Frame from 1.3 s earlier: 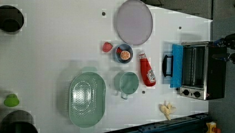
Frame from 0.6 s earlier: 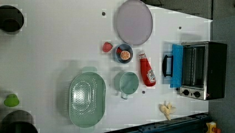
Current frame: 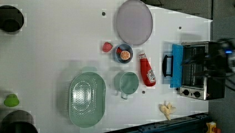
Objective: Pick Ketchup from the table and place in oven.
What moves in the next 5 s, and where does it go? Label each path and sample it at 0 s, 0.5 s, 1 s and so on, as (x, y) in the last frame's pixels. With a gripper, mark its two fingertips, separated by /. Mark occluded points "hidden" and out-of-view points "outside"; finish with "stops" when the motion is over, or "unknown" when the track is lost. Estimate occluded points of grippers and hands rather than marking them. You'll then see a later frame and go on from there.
red ketchup bottle: (147, 71) (147, 71) (147, 70) (150, 69) (152, 67) (169, 67) (199, 62) (203, 67) (187, 72) (187, 68) (188, 68)
black robot gripper: (193, 75)/(181, 64) (164, 75)/(162, 61) (155, 70)/(154, 67) (152, 71)/(155, 68) (150, 73)/(156, 70) (162, 74)/(172, 71) (193, 70)/(203, 68) (197, 72)/(207, 71) (183, 76)/(191, 75) (184, 71)/(192, 71) (185, 69)/(194, 69)

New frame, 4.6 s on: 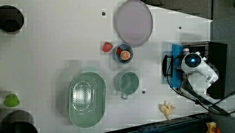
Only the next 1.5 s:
black robot gripper: (184, 70)/(192, 70) (185, 69)/(194, 69) (188, 69)/(192, 64) (191, 69)/(187, 59)

